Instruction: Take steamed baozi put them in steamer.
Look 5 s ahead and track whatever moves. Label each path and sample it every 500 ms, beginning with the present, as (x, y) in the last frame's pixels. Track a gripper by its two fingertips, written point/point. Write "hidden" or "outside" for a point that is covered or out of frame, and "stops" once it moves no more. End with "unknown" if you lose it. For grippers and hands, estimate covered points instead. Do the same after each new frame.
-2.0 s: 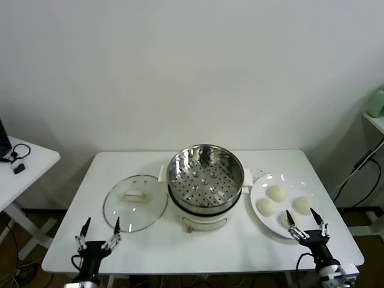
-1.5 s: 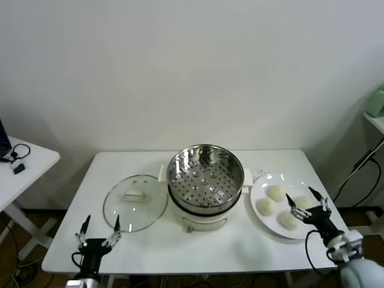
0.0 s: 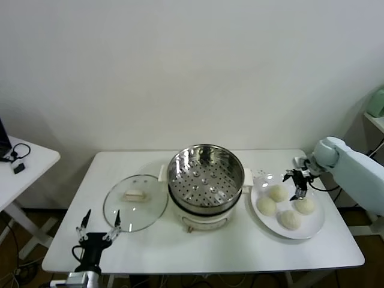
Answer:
white baozi: (277, 193) (277, 193) (277, 193) (276, 189) (269, 157) (238, 148) (221, 156) (205, 164) stops
robot's right gripper: (285, 184)/(292, 203) (280, 186)/(287, 204) (278, 187)/(284, 202) (277, 179)/(284, 194) (261, 149)/(273, 163) (226, 147)/(244, 156) (204, 158)/(222, 162) (200, 163)/(217, 166) (199, 164)/(219, 168) (214, 154)/(235, 162) (253, 154)/(265, 174)

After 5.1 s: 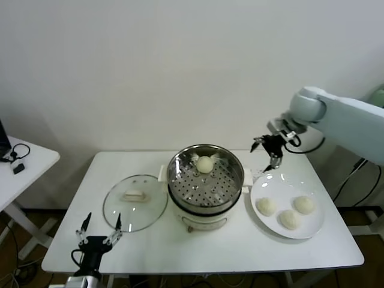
white baozi: (266, 206) (266, 206) (266, 206) (266, 206) (266, 206) (266, 194) (257, 157) (222, 149) (194, 169) (193, 173) (191, 178)
robot's right gripper: (259, 159)/(270, 180) (270, 187)/(278, 207) (270, 198)/(278, 218) (267, 200)/(274, 219) (266, 201)/(272, 216) (267, 187)/(271, 202) (256, 152)/(258, 167) (221, 147)/(223, 163) (196, 168)/(199, 183) (192, 176)/(195, 191) (192, 174)/(197, 193)

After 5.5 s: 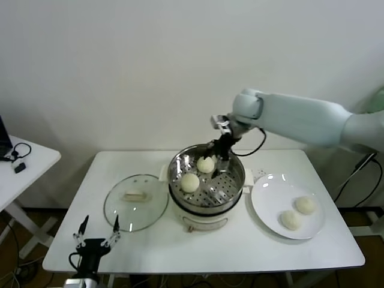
white baozi: (290, 220) (290, 220) (290, 220) (290, 220) (290, 220) (283, 208) (271, 189) (259, 170) (242, 171) (222, 186) (209, 195)
robot's left gripper: (89, 212)/(118, 211) (89, 212)/(118, 212) (89, 214)/(118, 213) (88, 216)/(117, 215) (88, 216)/(117, 215) (89, 215)/(118, 215) (89, 216)/(117, 216) (90, 218)/(118, 217) (88, 221)/(116, 220) stops
robot's right gripper: (212, 160)/(219, 179) (264, 166)/(274, 187) (289, 197)/(300, 219) (293, 209)/(304, 230) (290, 212)/(300, 233) (289, 213)/(297, 231) (284, 197)/(293, 214) (260, 161)/(277, 173) (223, 167)/(243, 171) (203, 189)/(223, 188) (203, 196)/(222, 194)

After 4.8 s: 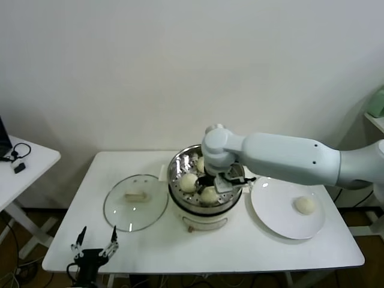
white baozi: (304, 205) (304, 205) (304, 205) (304, 205) (304, 205) (304, 205) (304, 205) (304, 205) (304, 205) (299, 194) (283, 172)
robot's left gripper: (87, 223)/(115, 222) (87, 222)/(116, 221) (87, 223)/(116, 222) (87, 222)/(116, 221) (90, 218)/(118, 217) (89, 217)/(118, 215) (89, 217)/(117, 216) (89, 218)/(118, 217) (89, 219)/(118, 218) (90, 219)/(118, 218) (94, 214)/(122, 213)
robot's right gripper: (203, 195)/(222, 193) (203, 196)/(222, 193) (201, 199)/(223, 196) (204, 189)/(227, 186) (236, 160)/(257, 174) (282, 165)/(295, 186) (302, 184)/(314, 204) (305, 195)/(316, 215) (303, 200)/(313, 218) (304, 198)/(312, 214) (286, 167)/(291, 182)

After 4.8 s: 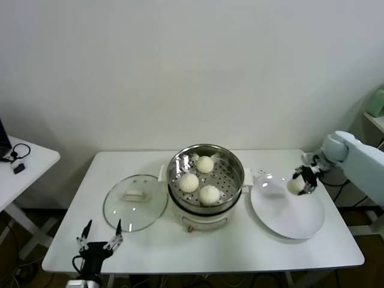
white baozi: (296, 186) (263, 150) (228, 153) (225, 167) (224, 175) (225, 177) stops
robot's left gripper: (91, 217)/(120, 216) (98, 210)/(126, 209) (102, 204)/(130, 204) (99, 204)/(128, 204) (101, 203)/(129, 203) (101, 203)/(130, 203) (101, 201)/(130, 201) (100, 196)/(128, 196) (105, 194)/(133, 195) (100, 193)/(129, 194) (99, 193)/(127, 193)
robot's right gripper: (296, 184)/(302, 199) (265, 148)/(269, 163) (232, 149)/(235, 164) (224, 165)/(227, 179) (227, 172)/(230, 186) (226, 170)/(230, 188) (222, 161)/(225, 180) (221, 146)/(218, 166) (225, 141)/(212, 159) (265, 143)/(244, 154) (281, 172)/(259, 178)

